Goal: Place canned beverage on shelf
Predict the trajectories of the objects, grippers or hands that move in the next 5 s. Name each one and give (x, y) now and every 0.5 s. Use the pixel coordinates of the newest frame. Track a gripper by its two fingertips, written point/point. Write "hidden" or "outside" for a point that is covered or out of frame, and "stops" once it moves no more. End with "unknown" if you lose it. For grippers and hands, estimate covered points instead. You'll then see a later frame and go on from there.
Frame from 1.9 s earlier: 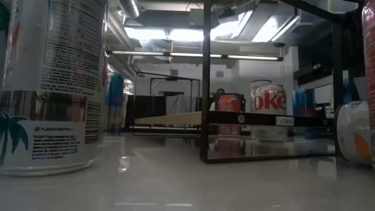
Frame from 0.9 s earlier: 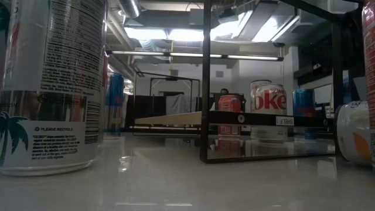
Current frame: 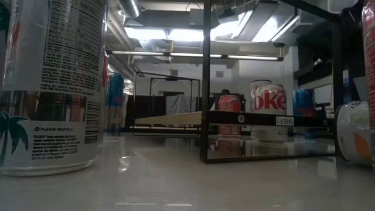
robot's right gripper: (297, 38)/(296, 40) (308, 13)/(291, 40) outside/(292, 25) outside/(274, 18) (242, 10)/(251, 20) (219, 53)/(227, 62) (217, 83)/(226, 89) (219, 88)/(228, 93) (222, 96)/(232, 100) (223, 104)/(232, 108) (224, 105)/(231, 107)

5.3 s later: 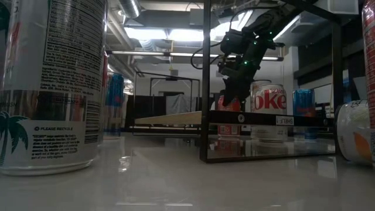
red Fanta can: (229, 116) (226, 105) (213, 91) (204, 84) (206, 81) (213, 87) stops
robot's right gripper: (224, 104)/(231, 107) (221, 90)/(228, 95) (207, 73)/(214, 82) (203, 66)/(206, 76) (206, 60)/(206, 72) (216, 71)/(212, 79) (215, 70)/(211, 80) (217, 67)/(210, 78) (217, 69)/(210, 79) (217, 69)/(210, 79) (213, 51)/(208, 63)

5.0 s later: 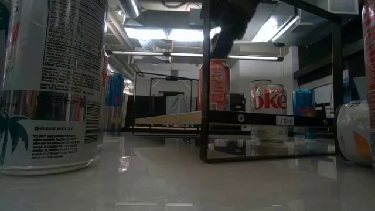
red Fanta can: (214, 88) (214, 88) (214, 88) (214, 88) (214, 88) (214, 88) (213, 88) (213, 86) (213, 84) (223, 83) (223, 83)
robot's right gripper: (213, 51)/(208, 63) (200, 20)/(206, 43) (207, 38)/(222, 54) (204, 43)/(222, 57) (200, 54)/(218, 66) (199, 71)/(218, 80) (202, 72)/(215, 79) (207, 69)/(207, 76) (218, 64)/(203, 71) (228, 62)/(210, 72) (227, 63)/(210, 72)

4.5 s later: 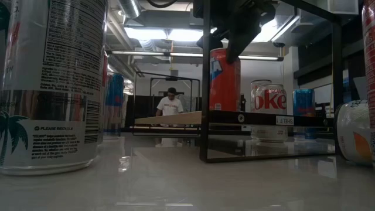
robot's right gripper: (228, 62)/(210, 72) (227, 63)/(210, 72) (228, 63)/(207, 74) (226, 63)/(208, 75) (229, 51)/(211, 67) (209, 29)/(214, 51) (208, 25)/(218, 50) (206, 30)/(219, 51) (208, 36)/(226, 53) (211, 55)/(230, 67) (211, 55)/(228, 68)

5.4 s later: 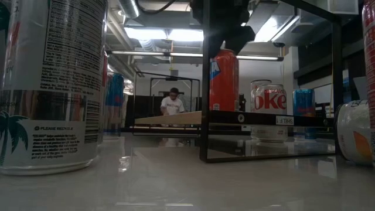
red Fanta can: (222, 84) (220, 83) (221, 82) (219, 80) (216, 81) (213, 81) (211, 81) (209, 81) stops
robot's right gripper: (213, 57)/(225, 66) (215, 55)/(220, 64) (224, 53)/(217, 63) (224, 53)/(208, 59) (223, 52)/(206, 58) (220, 52)/(204, 58) (220, 54)/(202, 60) (220, 54)/(202, 60) (216, 53)/(199, 59) (217, 53)/(199, 59) (218, 56)/(197, 61)

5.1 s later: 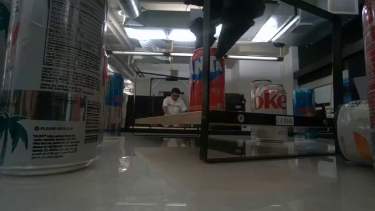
red Fanta can: (207, 82) (206, 82) (206, 82) (206, 82) (206, 82) (207, 82) (209, 81) (212, 80) (207, 84) (198, 94) (199, 97)
robot's right gripper: (217, 56)/(198, 61) (212, 52)/(203, 62) (202, 49)/(209, 64) (197, 47)/(210, 64) (195, 52)/(213, 69) (196, 63)/(212, 76) (204, 60)/(209, 73) (210, 57)/(208, 71) (205, 65)/(204, 77) (196, 76)/(199, 84) (196, 78)/(200, 85)

